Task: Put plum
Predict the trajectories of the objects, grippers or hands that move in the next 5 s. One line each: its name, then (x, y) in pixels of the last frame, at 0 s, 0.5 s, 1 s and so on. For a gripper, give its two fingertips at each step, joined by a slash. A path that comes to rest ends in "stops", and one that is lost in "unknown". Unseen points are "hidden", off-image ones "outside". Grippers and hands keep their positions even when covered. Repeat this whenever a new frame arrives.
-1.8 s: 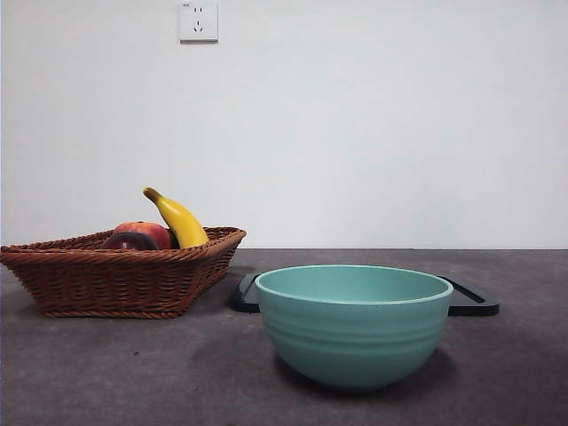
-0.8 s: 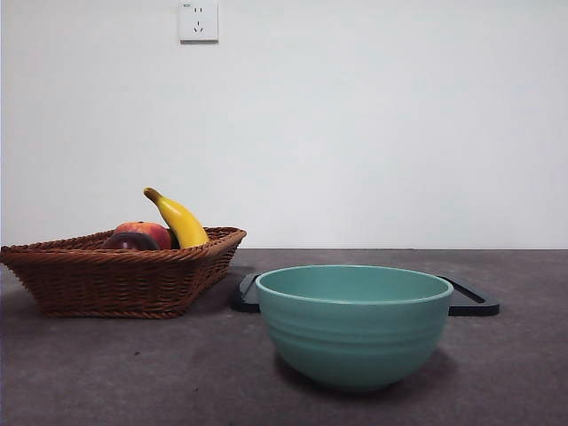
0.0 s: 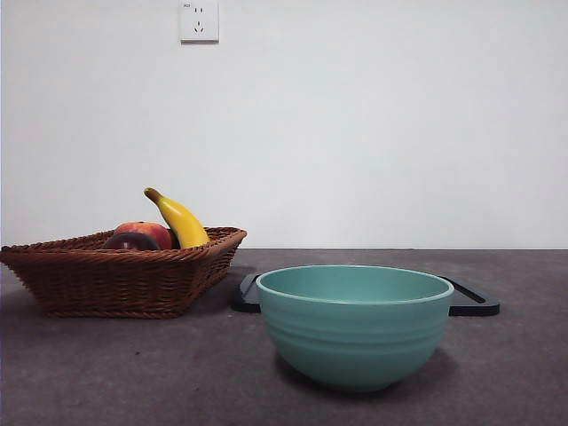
dark red plum: (130, 260) (130, 260) (130, 260) (130, 260) (130, 260) (130, 260) (129, 256) (197, 126) (286, 155) (347, 262) (353, 308)
left gripper: outside outside outside (73, 150)/(134, 132) (97, 247)/(156, 243) (98, 273)/(156, 278) (102, 264)/(149, 268) (166, 140)/(220, 120) (249, 169)/(312, 149) (306, 268)/(373, 263) (315, 310)/(377, 316)

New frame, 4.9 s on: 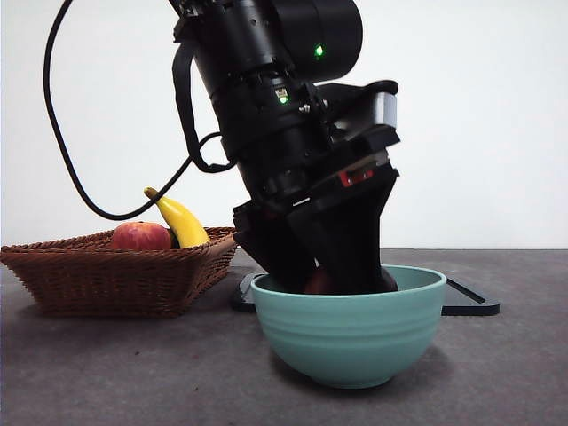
dark red plum: (350, 307) (359, 311) (348, 317) (350, 317) (350, 317) (350, 317) (350, 317) (350, 317) (350, 317) (352, 317) (340, 249)
teal ribbed bowl: (349, 324) (352, 326) (350, 326) (352, 327) (354, 327) (354, 327) (353, 327) (353, 327) (353, 327) (355, 327) (337, 259)
left gripper: (312, 310)/(374, 315) (321, 311)/(384, 318) (319, 304)/(387, 315) (343, 138)/(406, 108) outside (9, 30)/(57, 42) (0, 85)/(25, 77) (0, 82)/(32, 75) (0, 80)/(40, 72) stops
right gripper: outside outside outside outside outside outside outside (428, 167)/(482, 208) (389, 259)/(432, 273) (393, 298)/(410, 297) (383, 243)/(393, 242)

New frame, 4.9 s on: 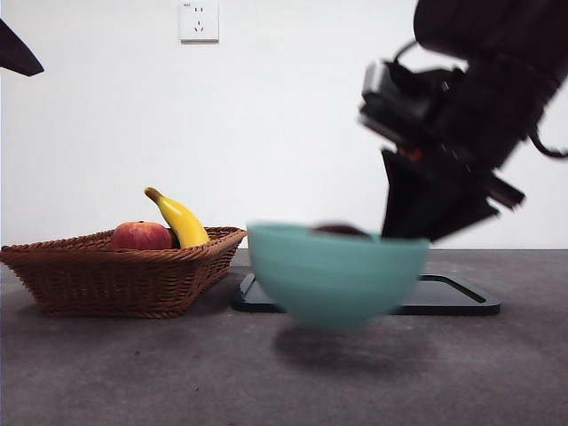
dark red plum: (338, 264) (347, 191) (349, 251) (347, 261) stops
teal ribbed bowl: (336, 275) (341, 199) (350, 257) (350, 268) stops
left gripper: (0, 80)/(41, 72) (0, 80)/(43, 72) (0, 80)/(43, 72) (0, 80)/(41, 72) (0, 80)/(41, 72) (0, 80)/(43, 72) (0, 79)/(44, 71) (0, 79)/(46, 71) (118, 40)/(160, 0) (237, 62)/(290, 22) (305, 161)/(359, 137)
right gripper: (383, 257)/(394, 255) (381, 191)/(389, 193) (385, 250)/(391, 251) (384, 264)/(391, 265) (396, 138)/(420, 146) outside outside outside outside outside outside

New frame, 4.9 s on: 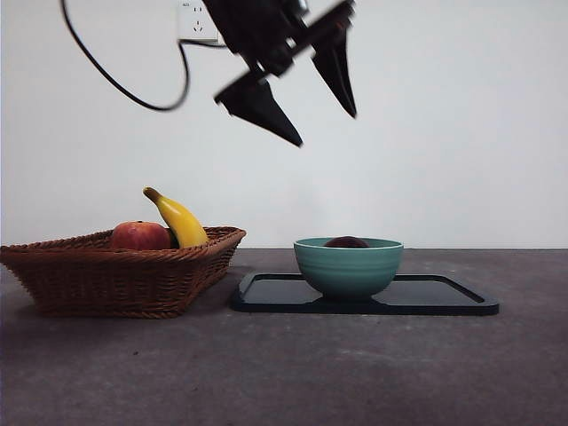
dark red plum: (347, 261) (347, 261) (347, 261) (350, 260) (355, 249) (337, 138) (217, 4) (158, 55) (125, 162) (124, 240) (128, 259)
left gripper: (301, 145)/(355, 117) (319, 225)/(376, 215) (325, 257)/(381, 254) (328, 259)/(372, 257) (331, 250)/(375, 247) (313, 141)/(356, 133) (191, 2)/(232, 2) (128, 53)/(170, 41) (96, 159)/(139, 148) (99, 237)/(141, 233) (95, 245)/(146, 243)

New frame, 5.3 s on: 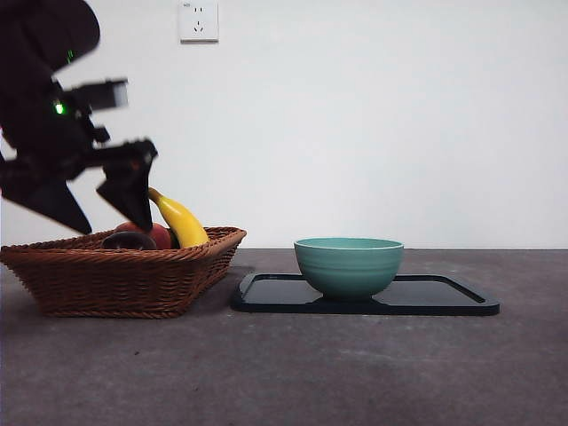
teal ribbed bowl: (350, 268) (350, 268) (350, 268) (350, 268) (350, 268) (350, 268) (350, 268) (350, 255) (360, 156) (404, 71) (371, 156)
left gripper: (90, 233)/(149, 232) (114, 128)/(165, 84) (73, 98)/(115, 13) (61, 94)/(98, 0) stops
right gripper: outside outside outside (537, 0)/(559, 28) (479, 62)/(506, 84) (392, 157)/(426, 170) (386, 218)/(407, 225) (386, 250)/(392, 251) (399, 153)/(405, 155) (449, 67)/(458, 70) (418, 145)/(429, 146)

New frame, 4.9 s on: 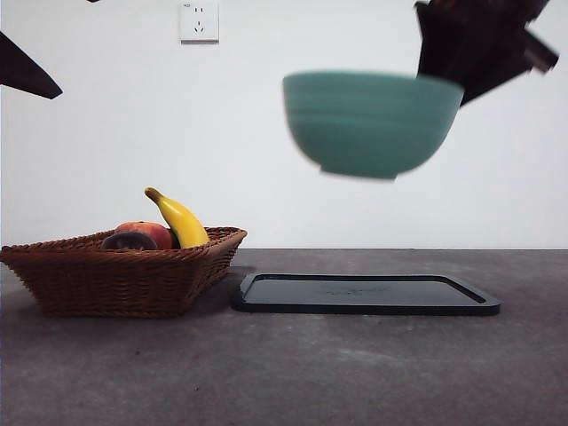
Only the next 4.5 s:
teal ribbed bowl: (372, 124) (367, 278) (358, 321) stops
left gripper: (59, 95)/(95, 1) (59, 95)/(95, 1) (56, 97)/(92, 2) (55, 98)/(91, 2) (54, 98)/(91, 2) (54, 98)/(91, 2) (54, 98)/(91, 2) (58, 85)/(84, 19) (64, 63)/(72, 49) (66, 60)/(71, 51)
right gripper: (420, 116)/(431, 118) (409, 256)/(421, 254) (401, 297)/(415, 295) (391, 287)/(429, 289) (394, 142)/(424, 156) (478, 0)/(509, 10) (510, 0)/(541, 8) (510, 0)/(541, 8) outside outside

